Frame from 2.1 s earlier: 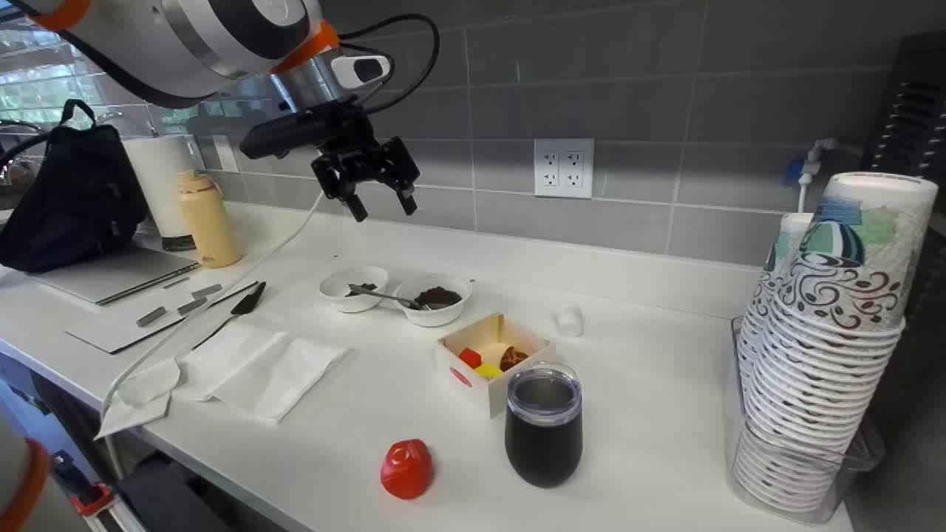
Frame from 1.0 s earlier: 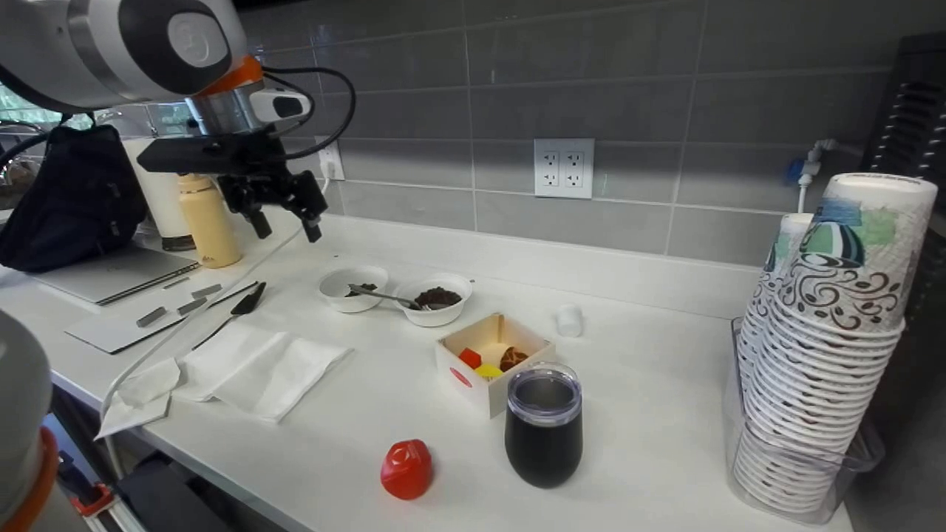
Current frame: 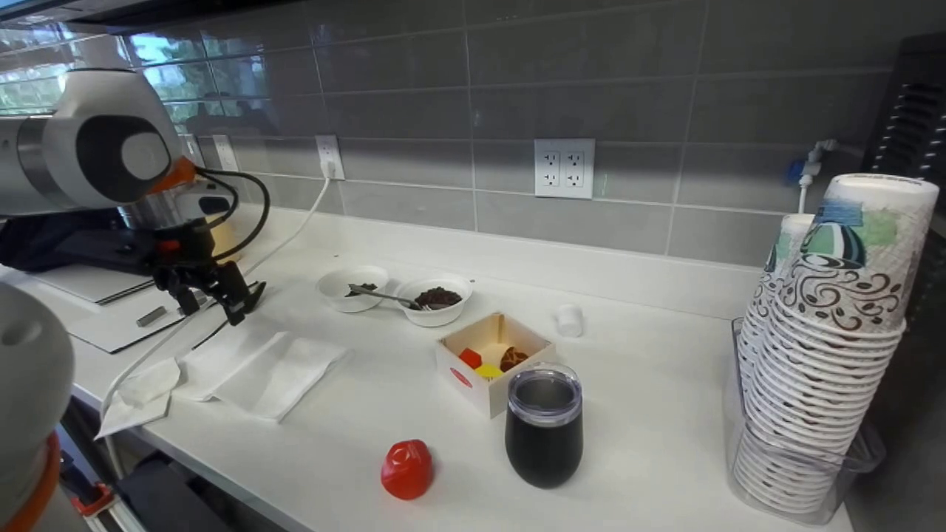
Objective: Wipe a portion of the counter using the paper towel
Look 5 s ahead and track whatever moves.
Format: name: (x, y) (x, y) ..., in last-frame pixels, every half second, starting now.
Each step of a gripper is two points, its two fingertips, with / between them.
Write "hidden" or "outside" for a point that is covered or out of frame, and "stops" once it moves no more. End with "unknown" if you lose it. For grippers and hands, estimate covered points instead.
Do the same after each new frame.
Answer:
white paper towel: (262, 368) (262, 368) (262, 368) (262, 368) (265, 370) (287, 365) (322, 362) (329, 361) (299, 351) (301, 345) (329, 343)
small crumpled white tissue: (140, 398) (140, 398) (140, 398) (141, 397) (143, 396) (167, 389) (218, 377) (227, 370) (196, 369) (200, 365) (235, 361)
gripper: (239, 320)/(196, 312) (238, 353)/(197, 342) (240, 371)/(204, 363) (244, 384)/(220, 379) (242, 388)/(234, 386) (263, 378)/(257, 377) (310, 373)/(309, 372) (309, 373)/(308, 372) (251, 367)/(250, 367) (283, 353)/(282, 353) (313, 356)/(312, 356)

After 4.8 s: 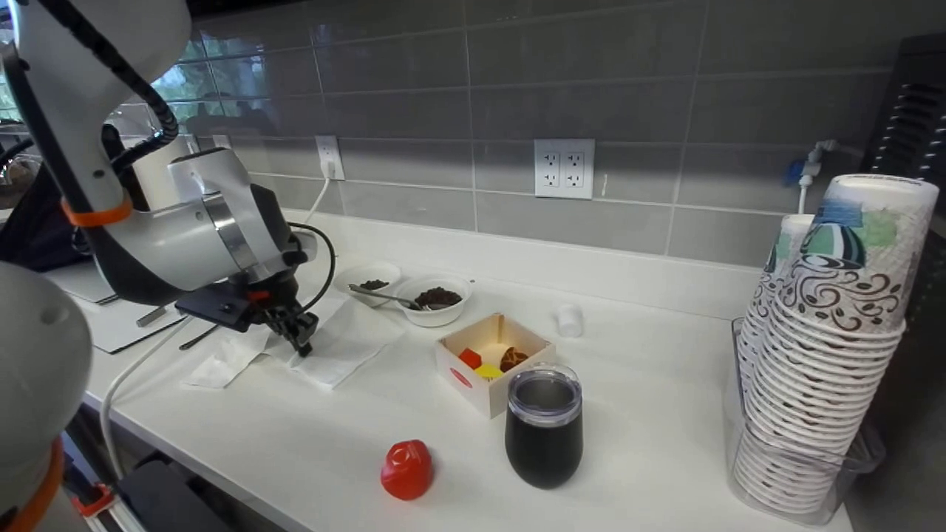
white paper towel: (324, 338) (338, 351) (349, 355) (299, 346) (269, 352) (293, 377) (319, 388) (305, 383) (291, 392) (276, 401) (283, 385)
small crumpled white tissue: (229, 358) (243, 366) (256, 368) (197, 367) (154, 378) (163, 394) (190, 399) (176, 400) (144, 425) (113, 450) hidden
gripper: (306, 351)/(305, 351) (320, 362)/(319, 362) (333, 367)/(332, 366) (276, 359)/(275, 359) (247, 368)/(245, 367) (270, 392)/(268, 392) (311, 405)/(310, 405) (263, 388)/(262, 388) (195, 394)/(194, 394) (245, 405)/(244, 405) (303, 399)/(302, 399)

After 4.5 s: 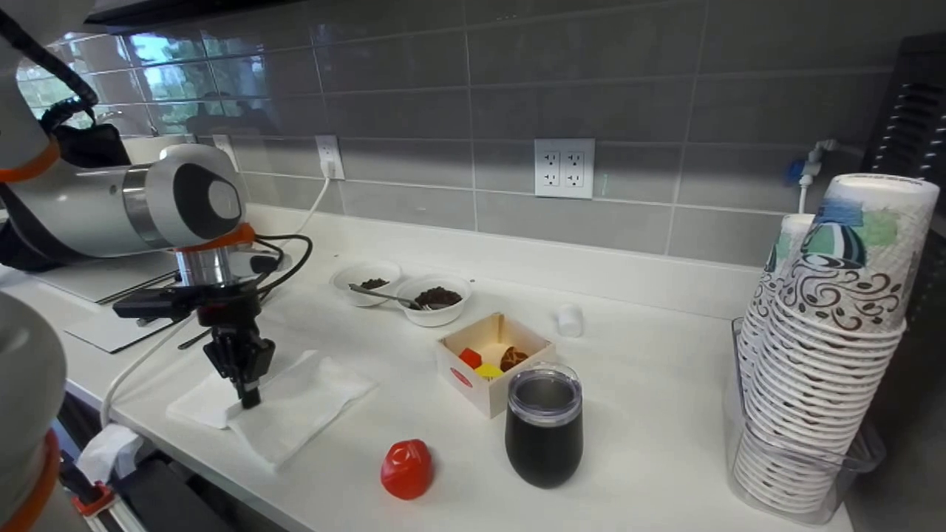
white paper towel: (275, 402) (283, 384) (292, 366) (301, 349) (322, 352) (342, 354) (353, 354) (342, 346) (333, 345) (326, 347) (281, 350)
gripper: (252, 404)/(250, 404) (303, 400)/(302, 400) (291, 374)/(290, 374) (277, 360)/(277, 360) (327, 377)/(327, 377) (351, 381)/(351, 381) (330, 363)/(329, 363) (311, 353)/(310, 353) (347, 359)/(347, 359) (338, 363)/(337, 362) (255, 363)/(254, 362)

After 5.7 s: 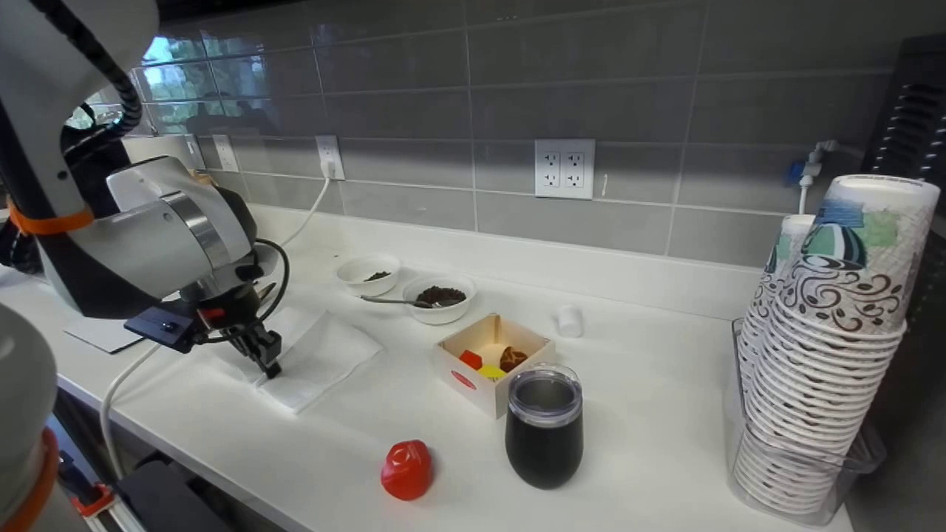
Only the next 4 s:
white paper towel: (296, 359) (314, 373) (274, 382) (248, 374) (248, 353) (244, 341) (240, 328) stops
gripper: (275, 372)/(274, 372) (303, 387)/(303, 387) (257, 396)/(256, 396) (209, 396)/(208, 396) (226, 365)/(225, 364) (224, 341)/(223, 340) (217, 332)/(213, 331) (232, 337)/(206, 330) (250, 307)/(213, 300)

